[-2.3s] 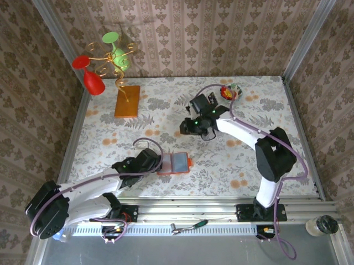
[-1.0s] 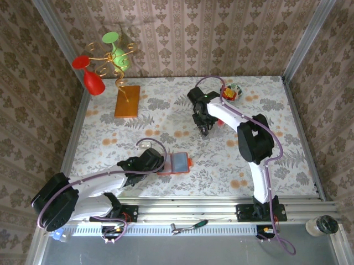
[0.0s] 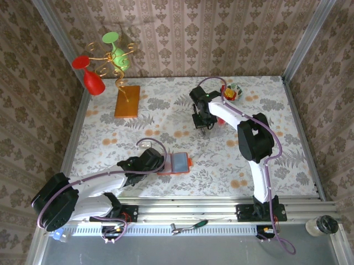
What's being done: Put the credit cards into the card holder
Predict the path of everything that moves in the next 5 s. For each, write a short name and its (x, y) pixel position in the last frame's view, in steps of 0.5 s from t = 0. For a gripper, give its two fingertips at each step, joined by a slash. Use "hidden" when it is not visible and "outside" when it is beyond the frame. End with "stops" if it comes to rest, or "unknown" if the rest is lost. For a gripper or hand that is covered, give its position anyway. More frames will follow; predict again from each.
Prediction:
black credit card: (202, 129) (199, 126) (184, 142) (170, 156) (169, 160) (169, 161) (169, 161) (172, 159) (175, 157) (174, 154) (173, 152)
robot's right gripper: (202, 126)/(203, 126) (202, 120)/(202, 120) (183, 140)/(183, 140) (171, 153)/(172, 153) (171, 157)/(171, 157) (171, 157)/(171, 157) (170, 157)/(170, 157) (173, 155)/(173, 155) (177, 155)/(178, 155) (175, 150)/(176, 150) (176, 149)/(176, 149)

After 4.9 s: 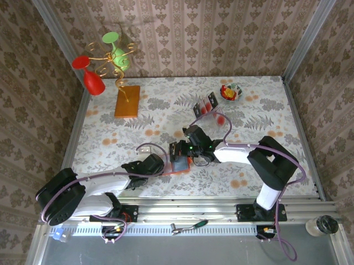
black credit card: (173, 152) (174, 153) (173, 156) (174, 158) (174, 161) stops
robot's right gripper: (176, 149)/(176, 149) (176, 151)/(176, 151) (176, 154)/(176, 154) (177, 157)/(177, 157) (177, 159)/(177, 159) (177, 160)/(178, 160) (177, 160)/(178, 160) (176, 160)/(176, 160) (175, 160)/(182, 160) (181, 158)/(182, 158) (177, 160)/(178, 160)

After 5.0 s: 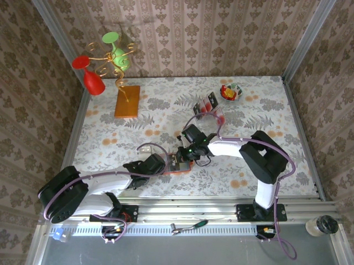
black credit card: (173, 162) (169, 163) (168, 163) (168, 163) (167, 164) stops
robot's right gripper: (177, 160)/(178, 160) (171, 161)/(172, 161) (171, 161)/(172, 161) (173, 160)/(173, 160) (170, 162)/(171, 162) (169, 162)/(169, 162) (171, 158)/(171, 158) (172, 166)/(173, 165) (172, 167)/(173, 167) (174, 160)/(177, 160) (186, 159)/(195, 157)

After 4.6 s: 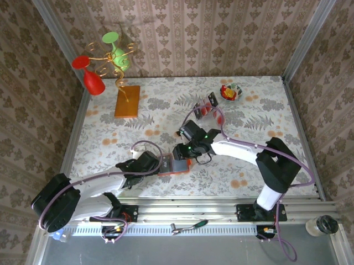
orange card holder: (173, 163) (173, 163) (177, 162) (182, 162) stops
black credit card: (165, 164) (165, 164) (169, 163) (173, 162) (174, 162) (173, 162) (173, 162) (172, 162) (172, 162) (171, 162) hidden
robot's left gripper: (134, 165)/(153, 163) (135, 160)/(155, 158) (140, 155)/(160, 154) (142, 155)/(162, 155) (141, 160)/(161, 160) (142, 160)/(161, 160) (143, 160)/(161, 160) (142, 160)/(161, 160) (139, 157)/(159, 157) (152, 152)/(172, 153) (158, 155)/(178, 156)
robot's right gripper: (175, 156)/(182, 155) (189, 159)/(195, 158) (199, 158)/(200, 158) (197, 154)/(201, 153) (183, 159)/(183, 158) (179, 160)/(179, 160) (178, 161)/(179, 161) (177, 161)/(177, 161) (178, 154)/(180, 154) (188, 149)/(189, 149) (188, 153)/(189, 153)

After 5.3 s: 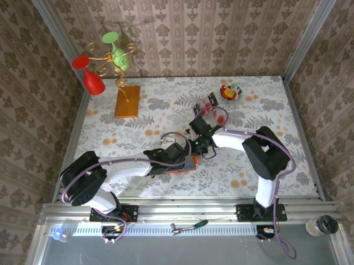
robot's left gripper: (160, 155)/(180, 157) (159, 158)/(178, 160) (159, 159)/(178, 160) (159, 159)/(178, 161) (159, 159)/(178, 161) (159, 159)/(178, 161) (159, 159)/(178, 161) (159, 160)/(178, 161) (158, 160)/(177, 161) (156, 156)/(176, 157) (139, 156)/(159, 155)
robot's right gripper: (186, 153)/(187, 153) (185, 153)/(186, 153) (185, 152)/(191, 152) (186, 152)/(191, 153) (183, 152)/(189, 153) (182, 153)/(189, 154) (182, 154)/(190, 154) (182, 153)/(190, 155) (181, 153)/(188, 155) (177, 154)/(185, 156) (159, 152)/(167, 154)

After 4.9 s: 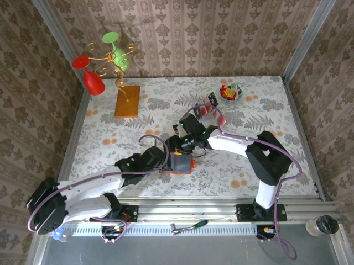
orange card holder: (176, 163) (175, 163) (175, 163) (175, 163) (179, 162) (183, 162) stops
black credit card: (168, 162) (166, 163) (166, 162) (166, 162) (170, 162) (174, 161) stops
robot's left gripper: (145, 155)/(165, 154) (132, 156)/(152, 153) (135, 158)/(154, 155) (139, 158)/(158, 157) (143, 156)/(162, 155) (145, 156)/(164, 155) (147, 154)/(166, 154) (147, 154)/(167, 154) stops
robot's right gripper: (164, 151)/(172, 152) (158, 157)/(166, 159) (159, 152)/(167, 154) (175, 145)/(184, 146) (193, 161)/(201, 160) (204, 159)/(204, 159) (204, 136)/(213, 135) (201, 105)/(207, 104) (195, 106)/(200, 105) (198, 110)/(202, 109) (197, 112)/(200, 111)

